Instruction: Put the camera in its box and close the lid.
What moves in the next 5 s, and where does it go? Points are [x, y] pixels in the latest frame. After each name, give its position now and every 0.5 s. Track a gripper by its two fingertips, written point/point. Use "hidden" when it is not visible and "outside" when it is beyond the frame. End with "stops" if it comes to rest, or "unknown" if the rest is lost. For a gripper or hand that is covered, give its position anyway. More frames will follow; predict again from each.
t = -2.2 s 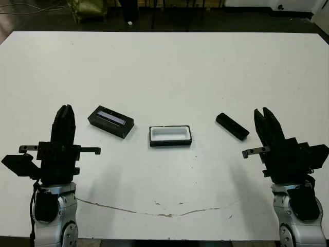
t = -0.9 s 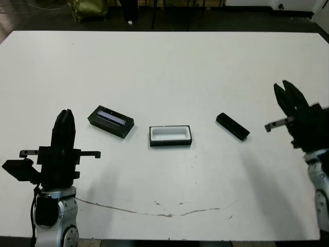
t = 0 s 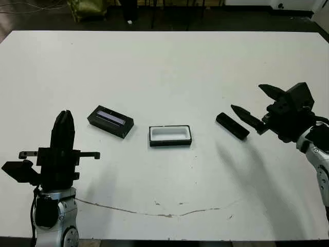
slim black camera: [233, 127] [233, 127] [233, 127] [233, 127] [233, 127] [233, 127] [232, 127] [232, 127] [230, 125] [226, 121] [223, 116]
right gripper: [231, 105]/[259, 85] [224, 116]/[257, 89] [224, 122]/[252, 94] [223, 127]/[249, 99] [223, 131]/[247, 104] [223, 136]/[245, 109] [225, 136]/[243, 115] [227, 137]/[241, 122] [228, 136]/[238, 124] [226, 131]/[235, 120] [224, 126]/[231, 115]

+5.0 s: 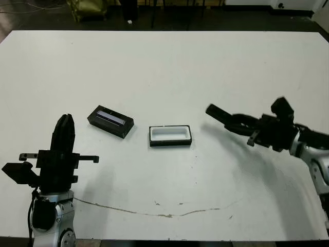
slim black camera: [223, 116] [197, 119] [176, 122] [174, 124] [173, 125] [173, 125] [172, 129] [171, 131] [170, 132] stops
left gripper: [65, 114]/[69, 114] [67, 115]/[71, 115] [69, 116]/[73, 116] [70, 117]/[74, 117] [71, 118]/[75, 117] [71, 118]/[76, 118] [71, 118]/[76, 118] [72, 119]/[77, 118] stops
right gripper: [224, 126]/[231, 115] [202, 128]/[206, 115] [184, 129]/[185, 115] [182, 131]/[182, 117] [181, 131]/[180, 118] [181, 132]/[180, 118] [180, 135]/[179, 122] [179, 137]/[177, 123] [178, 138]/[176, 124] [176, 139]/[174, 125] [175, 137]/[173, 119]

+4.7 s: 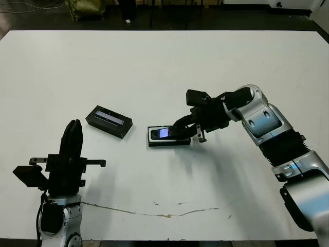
left gripper: [73, 120]/[78, 119] [74, 120]/[78, 120] [74, 120]/[79, 120] [75, 120]/[79, 120] [74, 120]/[79, 120] [74, 121]/[79, 120] [74, 122]/[79, 121] [74, 122]/[79, 121] [74, 122]/[78, 121] [73, 122]/[78, 121] [86, 107]/[90, 108]
right gripper: [175, 139]/[173, 126] [174, 136]/[172, 114] [173, 134]/[172, 102] [170, 105]/[188, 79] [189, 96]/[198, 85] [177, 110]/[183, 103] [175, 122]/[180, 116] [177, 131]/[182, 126] [186, 129]/[191, 124] [218, 112]/[225, 109] [232, 112]/[239, 110]

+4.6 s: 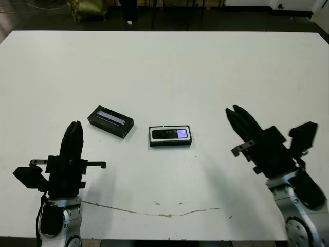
left gripper: [73, 121]/[78, 121] [89, 103]/[93, 104] [105, 85]/[108, 88] [120, 74]/[122, 78] [129, 93]/[130, 97] [136, 112]/[135, 115] [136, 119]/[134, 121] [132, 123]/[130, 126] [121, 132]/[119, 135] [110, 141]/[108, 144] [96, 150]/[94, 152]
right gripper: [226, 109]/[233, 105] [234, 113]/[241, 111] [241, 118]/[248, 116] [247, 123]/[254, 121] [246, 126]/[252, 124] [245, 128]/[251, 126] [242, 133]/[248, 131] [243, 129]/[250, 127] [245, 129]/[252, 128] [246, 129]/[254, 128] [246, 131]/[253, 130]

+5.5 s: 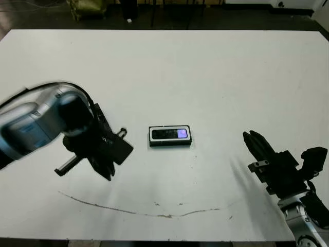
black box lid: [98, 124] [98, 124] [98, 124] [98, 124] [97, 124] [95, 125] [85, 125] [79, 125] stops
left gripper: [114, 176]/[110, 181] [133, 103]/[132, 110] [132, 115]/[131, 119] [130, 124]/[128, 126] [125, 129]/[123, 132] [114, 130]/[112, 132] [100, 136]/[97, 139] [99, 132]/[98, 135] [108, 95]/[111, 100] [70, 97]/[96, 109] [56, 109]/[91, 120]
right gripper: [244, 132]/[251, 131] [243, 132]/[250, 130] [243, 132]/[250, 131] [243, 133]/[250, 132] [243, 133]/[249, 132] [241, 132]/[248, 130] [239, 132]/[246, 131] [237, 133]/[244, 131] [235, 133]/[242, 132] [233, 134]/[239, 133] [232, 135]/[239, 134]

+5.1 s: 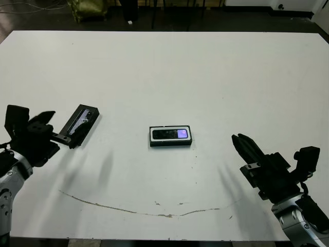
black box lid: [79, 125] [78, 125] [76, 124] [76, 124] [76, 124] [76, 124] [77, 124] [77, 124] [86, 118] [96, 112] [105, 105]
left gripper: [56, 111]/[91, 122] [59, 117]/[93, 123] [50, 120]/[84, 128] [55, 123]/[88, 130] [56, 123]/[88, 131] [57, 123]/[89, 131] [59, 123]/[89, 132] [60, 122]/[89, 133] [70, 116]/[97, 129] [80, 110]/[105, 125] [89, 104]/[112, 121]
right gripper: [232, 135]/[239, 134] [232, 140]/[238, 138] stops

